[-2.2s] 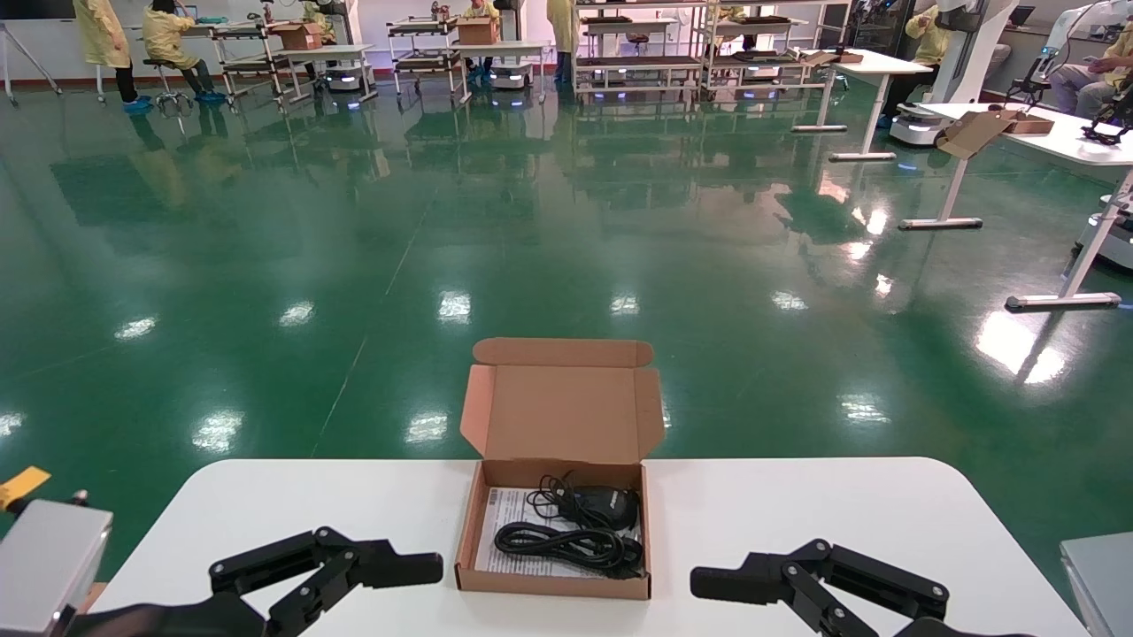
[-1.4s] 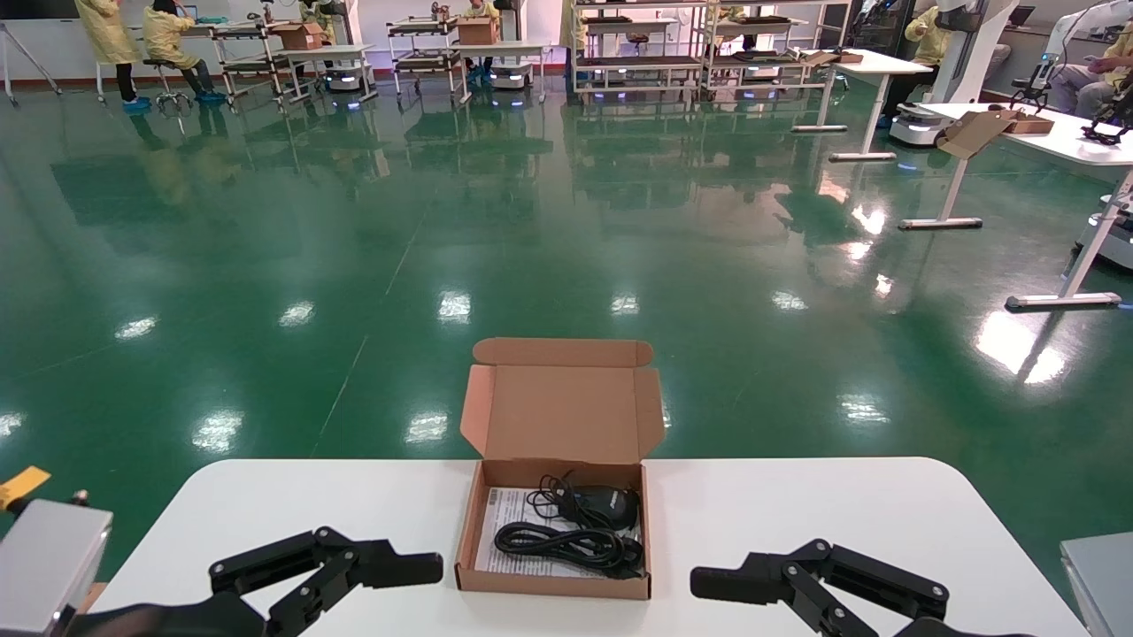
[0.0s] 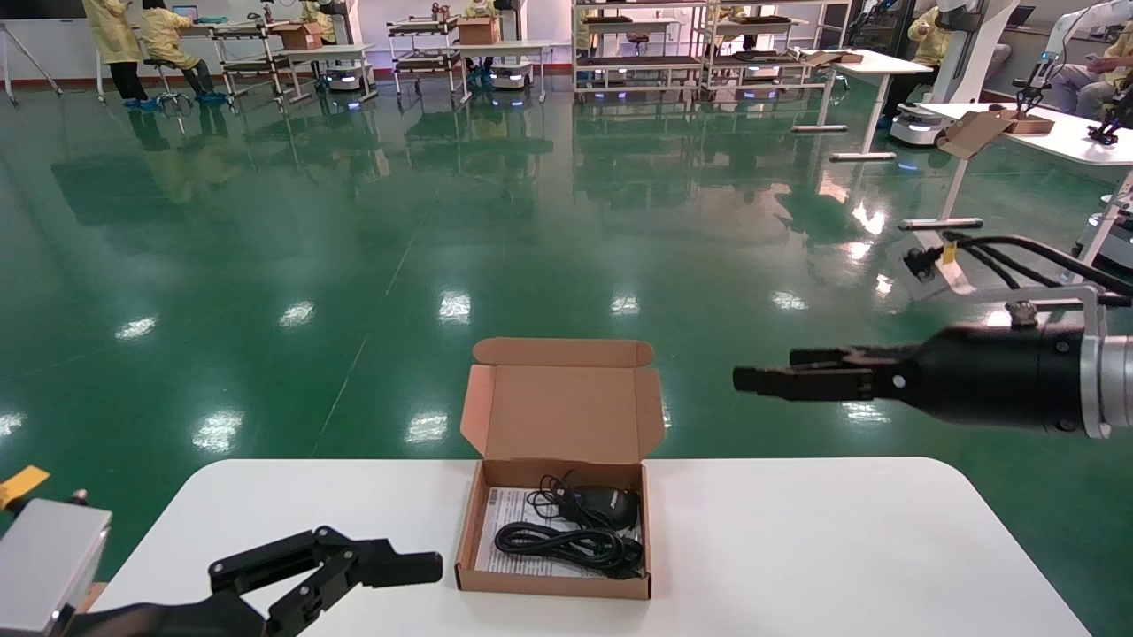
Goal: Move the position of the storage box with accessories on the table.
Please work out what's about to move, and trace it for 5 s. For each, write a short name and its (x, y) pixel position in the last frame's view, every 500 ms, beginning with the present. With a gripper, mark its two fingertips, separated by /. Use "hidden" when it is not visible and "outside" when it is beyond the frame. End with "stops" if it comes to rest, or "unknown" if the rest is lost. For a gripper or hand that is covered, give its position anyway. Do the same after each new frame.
robot's right gripper: (746, 402)/(786, 380) (772, 462)/(812, 435) (771, 461)/(812, 434) (756, 449)/(799, 431) (725, 455)/(778, 458) (673, 505)/(728, 504) (649, 532)/(704, 528) (643, 553)/(699, 548) (641, 557)/(697, 551) (644, 554)/(697, 548) (658, 551)/(697, 546)

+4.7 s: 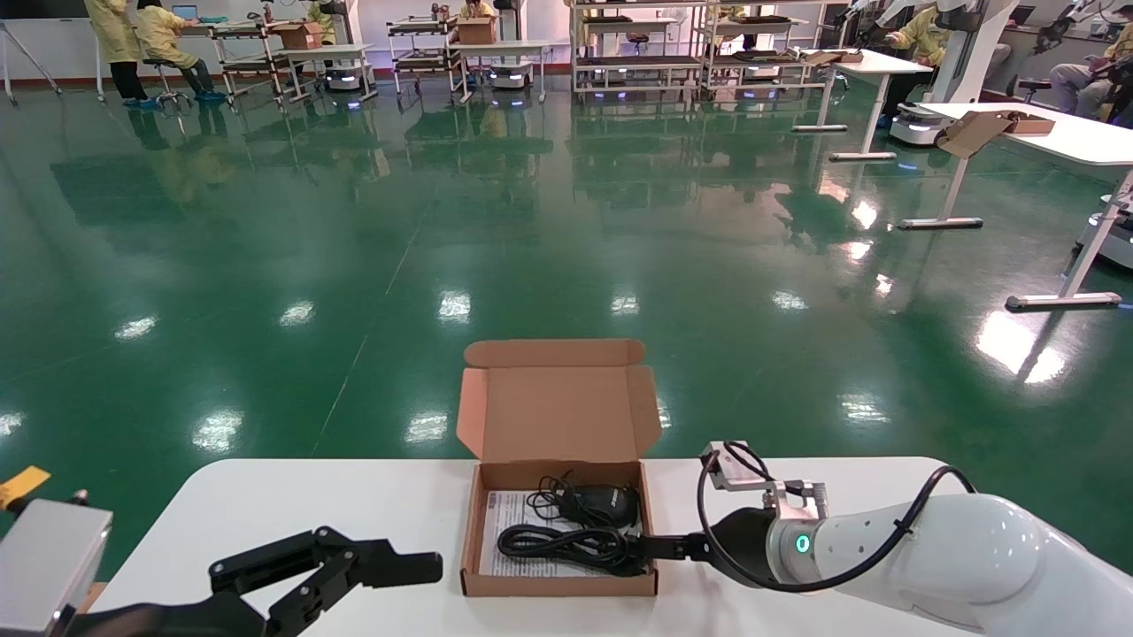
open cardboard box with accessories: (559, 467) (556, 480) (605, 434) (655, 389) (705, 343) (858, 347) (950, 388) (956, 462) (972, 469) (925, 464) (915, 469)
robot's right gripper: (649, 551)/(698, 544) (665, 552)/(696, 548) (690, 554)/(700, 552) (738, 524)/(742, 523) (859, 421)/(862, 421) (1033, 410)/(1038, 409) (1119, 482)/(1125, 482) (1121, 550)/(1126, 551) (1110, 566)/(1115, 567) (1063, 568)/(1067, 569) (1057, 571)/(1062, 571)

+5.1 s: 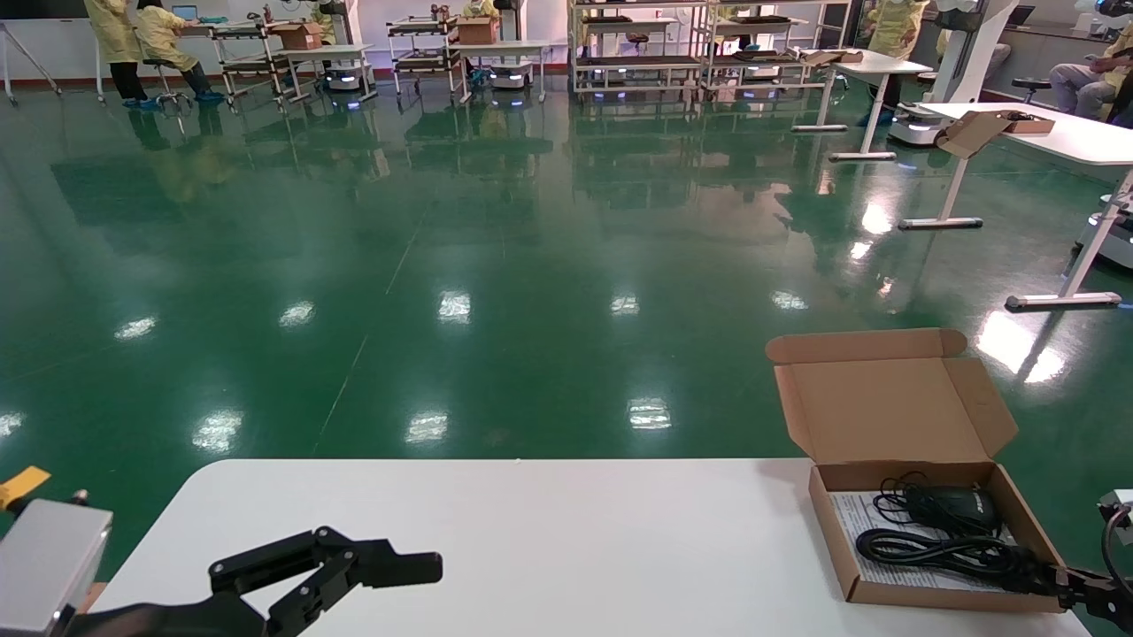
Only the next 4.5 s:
robot's right gripper: (1058, 571)/(1063, 571) (1055, 555)/(1073, 555) (1034, 499)/(1081, 499) (972, 444)/(1033, 442) (925, 396)/(977, 397) (891, 404)/(938, 397) (826, 435)/(863, 407) (773, 506)/(799, 444) outside/(740, 538) outside

